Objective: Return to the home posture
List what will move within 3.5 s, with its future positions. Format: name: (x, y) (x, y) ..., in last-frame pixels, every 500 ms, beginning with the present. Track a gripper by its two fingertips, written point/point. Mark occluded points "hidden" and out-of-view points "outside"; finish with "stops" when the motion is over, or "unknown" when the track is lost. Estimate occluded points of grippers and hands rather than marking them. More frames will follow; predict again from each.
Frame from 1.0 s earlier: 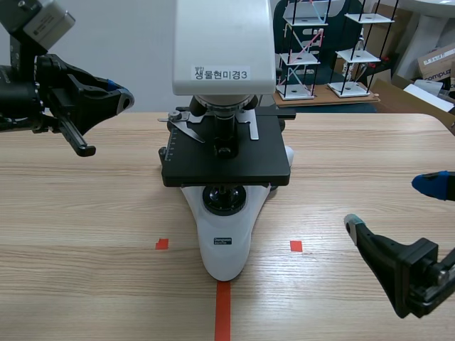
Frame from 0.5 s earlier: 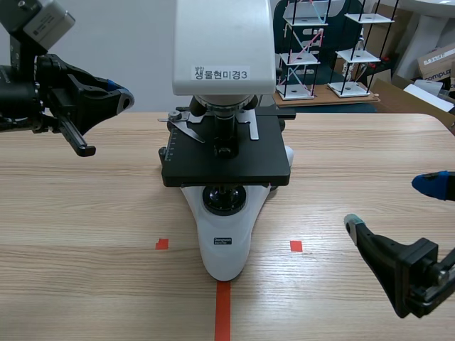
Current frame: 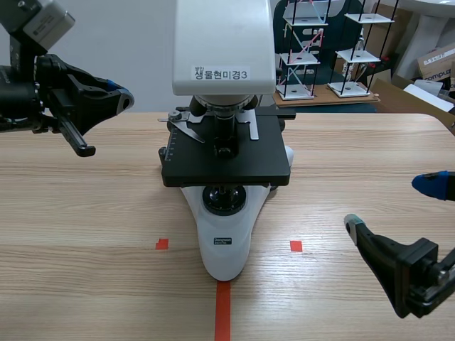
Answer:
left gripper: (132, 100)/(127, 93) (57, 120)/(49, 112) (10, 156)/(0, 143) outside outside (33, 237)/(0, 199) stops

